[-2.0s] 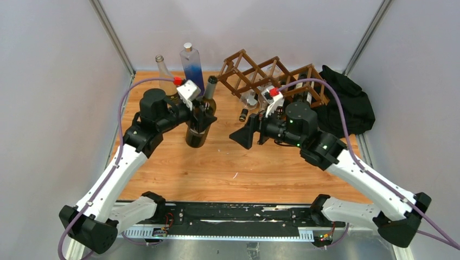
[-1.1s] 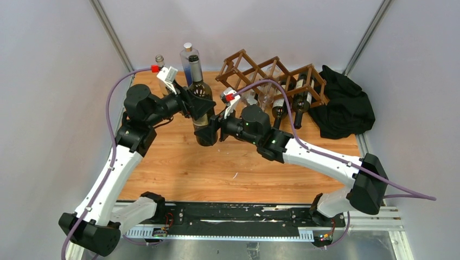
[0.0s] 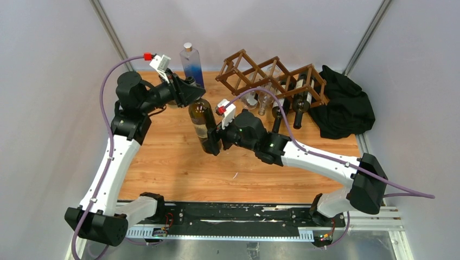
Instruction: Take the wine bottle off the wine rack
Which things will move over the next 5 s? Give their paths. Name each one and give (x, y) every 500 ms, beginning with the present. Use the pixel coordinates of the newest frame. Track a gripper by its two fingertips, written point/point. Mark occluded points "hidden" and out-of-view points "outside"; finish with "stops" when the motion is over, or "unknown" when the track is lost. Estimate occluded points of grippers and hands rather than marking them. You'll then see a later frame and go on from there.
dark wine bottle with tan label: (202, 119) (191, 101) (190, 95) stops
slim clear glass bottle: (267, 91) (267, 91) (267, 91) (267, 91) (267, 91) (267, 91) (267, 91) (267, 95) (268, 101) (266, 108) (254, 118)
robot's left gripper: (200, 85)/(204, 88) (190, 71)/(195, 73) (194, 69)/(198, 72) (195, 68)/(200, 71) (188, 68)/(203, 78) (179, 60)/(196, 71) (171, 77)/(189, 89) (170, 88)/(188, 100) (170, 91)/(187, 104) (174, 94)/(190, 108) (182, 101)/(195, 118)
robot's right gripper: (203, 142)/(217, 129) (226, 126)/(243, 118) (249, 117)/(267, 119) (254, 112)/(271, 117) (256, 108)/(272, 116) (257, 102)/(270, 109) (258, 105)/(264, 109) (259, 110)/(265, 113) (258, 117)/(265, 120) (262, 125)/(268, 128) (264, 137)/(270, 139)

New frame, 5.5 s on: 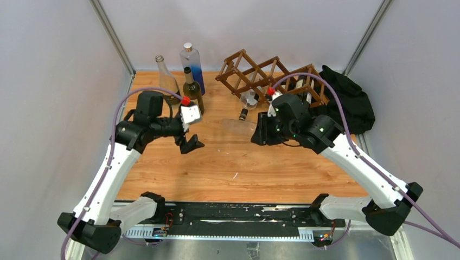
slim clear glass bottle: (243, 128) (218, 139) (206, 141) (203, 133) (213, 123) (215, 124) (218, 129) (221, 134) (214, 129) (198, 114) (183, 109)
robot's left gripper: (199, 121)/(205, 144) (213, 133)/(214, 158) (212, 134)/(215, 151) (210, 130)/(215, 145) (221, 113)/(226, 123) (224, 115)/(226, 124) (220, 108)/(224, 123) (220, 104)/(222, 111) (218, 112)/(220, 117) (194, 88)/(198, 92) (169, 81)/(174, 84)
robot's right gripper: (252, 140)/(259, 139) (230, 153)/(237, 150) (214, 153)/(221, 149) (224, 148)/(241, 138) (225, 153)/(238, 141) (208, 150)/(214, 138) (213, 154)/(217, 144) (218, 160)/(224, 149) (219, 164)/(228, 150) (226, 158)/(240, 144) (249, 134)/(268, 128)

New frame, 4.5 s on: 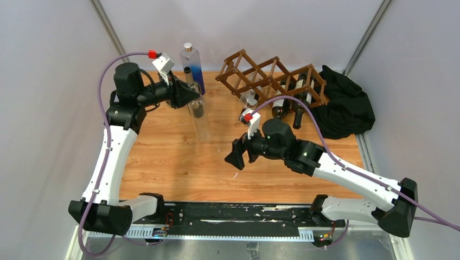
slim clear glass bottle: (199, 115) (184, 109) (175, 106) stops
dark wine bottle with white label: (301, 98) (301, 98) (301, 98) (301, 98) (301, 98) (300, 96) (301, 102) (297, 118) (289, 134) (256, 145) (224, 145)
robot's left gripper: (196, 89)/(200, 93) (170, 80)/(174, 84) (170, 85)/(175, 88) (170, 87)/(176, 91) (160, 83)/(176, 92) (151, 84)/(169, 94) (157, 91)/(173, 102) (165, 92)/(179, 106) (194, 107)/(201, 129) (211, 118)/(211, 145) (220, 137)/(218, 163)
robot's right gripper: (225, 158)/(239, 144) (248, 135)/(267, 128) (272, 121)/(292, 123) (288, 115)/(309, 122) (295, 109)/(312, 118) (292, 111)/(298, 114) (293, 118)/(298, 121) (294, 137)/(299, 140) (288, 154)/(294, 156) (267, 167)/(273, 168) (230, 164)/(237, 162)

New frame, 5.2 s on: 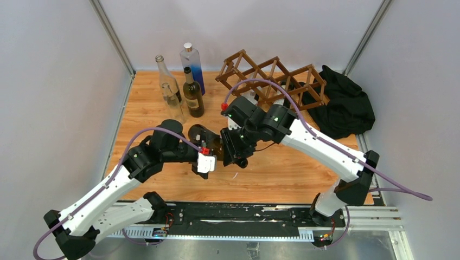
dark wine bottle with white label: (214, 144) (211, 146) (209, 138) (215, 126) (218, 122) (219, 124) (222, 127) (220, 111) (219, 98) (219, 95) (214, 95)
robot's left gripper: (220, 137)/(218, 163) (219, 139)/(217, 160) (219, 134)/(224, 155) (222, 112)/(231, 127) (226, 115)/(233, 127) (221, 104)/(230, 118) (225, 103)/(228, 107) (225, 89)/(229, 93) (224, 75)/(228, 78) (227, 75)/(230, 79) (221, 76)/(225, 80)
robot's right gripper: (225, 164)/(232, 162) (217, 168)/(228, 164) (240, 140)/(256, 132) (238, 149)/(251, 138) (213, 151)/(223, 136) (215, 151)/(223, 137) (222, 156)/(232, 142) (229, 150)/(243, 135) (252, 143)/(270, 136) (259, 135)/(278, 133) (258, 128)/(277, 130)

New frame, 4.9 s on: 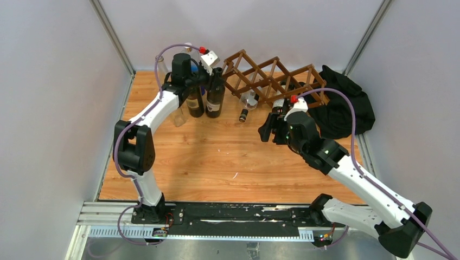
square clear bottle with black cap: (250, 99) (250, 99) (250, 99) (250, 98) (251, 101) (253, 112) (249, 129) (236, 139) (220, 142) (205, 142) (199, 142)
robot's left gripper: (222, 76)/(225, 81) (212, 68)/(225, 81) (202, 55)/(217, 68) (186, 78)/(202, 93) (185, 97)/(200, 112) (186, 102)/(199, 118) (190, 108)/(202, 124) (200, 121)/(206, 142) (212, 126)/(219, 149) (210, 126)/(218, 146) (208, 132)/(214, 147)
robot's right gripper: (260, 129)/(279, 130) (253, 121)/(272, 125) (242, 112)/(258, 117) (240, 113)/(248, 116) (245, 119)/(250, 121) (250, 135)/(256, 136) (260, 142)/(266, 144) (255, 137)/(261, 137) (231, 129)/(238, 129) (218, 128)/(225, 128) (211, 127)/(229, 126)

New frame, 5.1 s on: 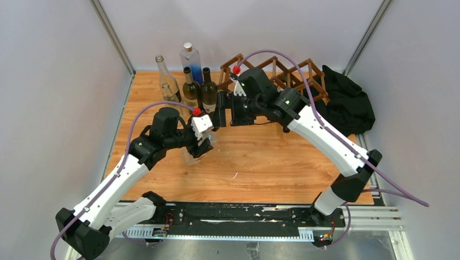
square clear bottle with black cap: (198, 141) (198, 139) (203, 126) (202, 127) (206, 138) (210, 145) (201, 141) (190, 125) (184, 124) stops
robot's left gripper: (206, 131)/(213, 146) (200, 123)/(209, 133) (207, 112)/(210, 122) (208, 115)/(209, 124) (207, 106)/(207, 117) (209, 111)/(209, 116) (203, 111)/(205, 115) (191, 96)/(194, 100) (190, 102)/(193, 106) (188, 101)/(193, 107) (182, 96)/(194, 108)
robot's right gripper: (211, 126)/(230, 124) (221, 128)/(237, 124) (203, 144)/(215, 131) (195, 146)/(200, 134) (202, 159)/(209, 146) (206, 164)/(212, 150) (210, 154)/(222, 137) (233, 149)/(250, 137) (254, 133)/(274, 132) (275, 121)/(296, 125) (282, 119)/(300, 125)

